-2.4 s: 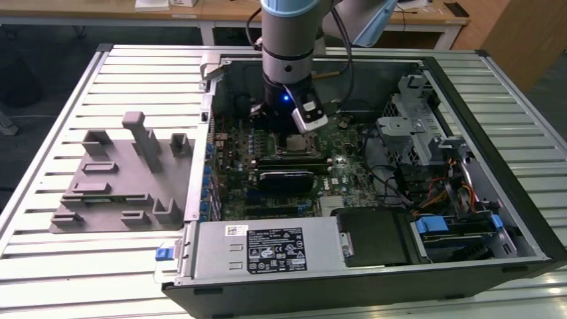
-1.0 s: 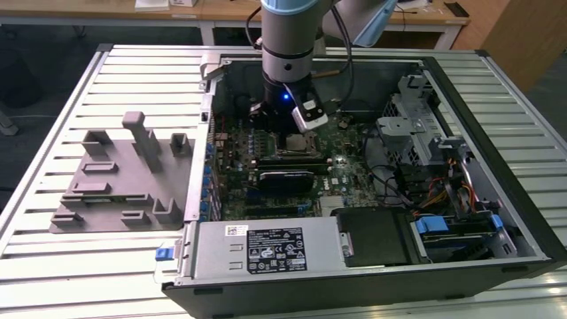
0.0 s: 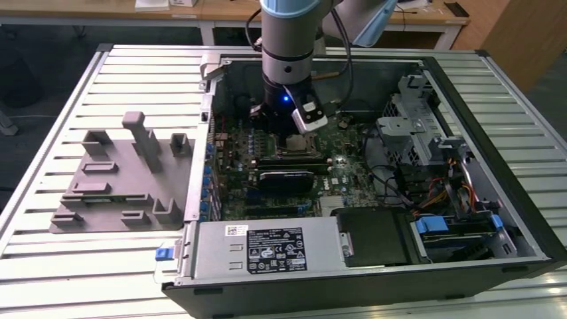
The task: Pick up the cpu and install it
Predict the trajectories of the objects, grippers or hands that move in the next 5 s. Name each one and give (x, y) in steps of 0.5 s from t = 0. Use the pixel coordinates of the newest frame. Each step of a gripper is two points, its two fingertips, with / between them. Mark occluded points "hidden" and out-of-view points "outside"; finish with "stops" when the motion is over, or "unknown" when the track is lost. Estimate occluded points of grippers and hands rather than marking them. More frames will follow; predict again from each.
gripper: (282, 147)/(282, 147) (283, 147)/(282, 147) (283, 146)/(283, 146) (283, 144)/(283, 144) (284, 141)/(283, 141) (284, 139)/(284, 139) (284, 139)/(284, 139) (287, 139)/(286, 139) (292, 139)/(292, 139) (296, 139)/(296, 139) (297, 137)/(297, 137)

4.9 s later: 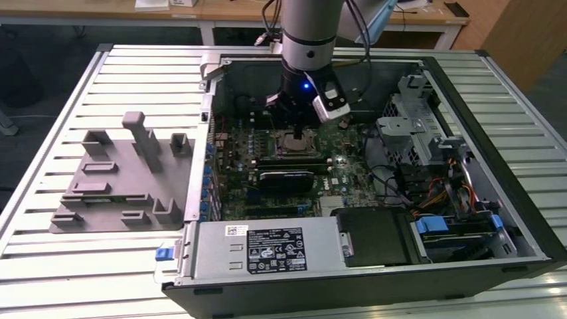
gripper: (297, 138)/(297, 138) (297, 135)/(297, 135) (297, 134)/(297, 134) (297, 134)/(297, 134) (298, 133)/(297, 133) (298, 131)/(297, 131) (298, 130)/(298, 130) (298, 130)/(297, 130) (293, 130)/(292, 130) (285, 130)/(285, 130) (278, 130)/(278, 130)

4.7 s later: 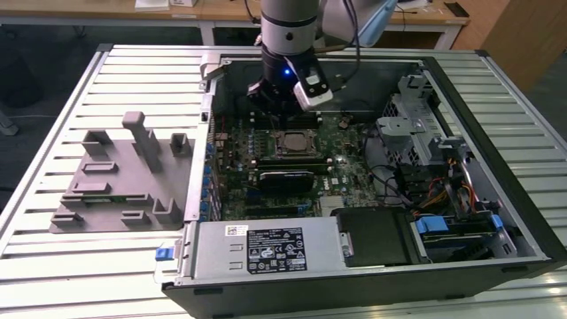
metal CPU socket lever: (272, 123) (272, 123) (272, 123) (272, 123) (272, 123) (272, 123) (272, 123) (273, 123) (275, 122) (280, 123) (285, 123)
gripper: (283, 130)/(282, 130) (275, 130)/(275, 130) (269, 130)/(268, 130) (265, 128)/(265, 128) (261, 122)/(261, 122) (260, 116)/(259, 116) (259, 113)/(259, 113) (261, 113)/(260, 113) (266, 114)/(266, 114) (274, 114)/(274, 114) (282, 114)/(282, 114)

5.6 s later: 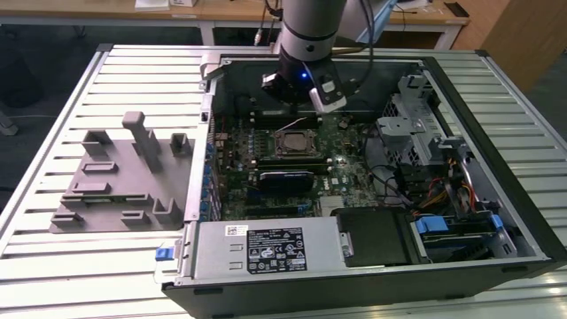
gripper: (292, 114)/(292, 114) (300, 114)/(300, 114) (305, 114)/(305, 114) (305, 114)/(305, 114) (306, 114)/(305, 114) (308, 114)/(308, 114) (313, 116)/(313, 116) (314, 116)/(314, 116) (311, 117)/(311, 117) stops

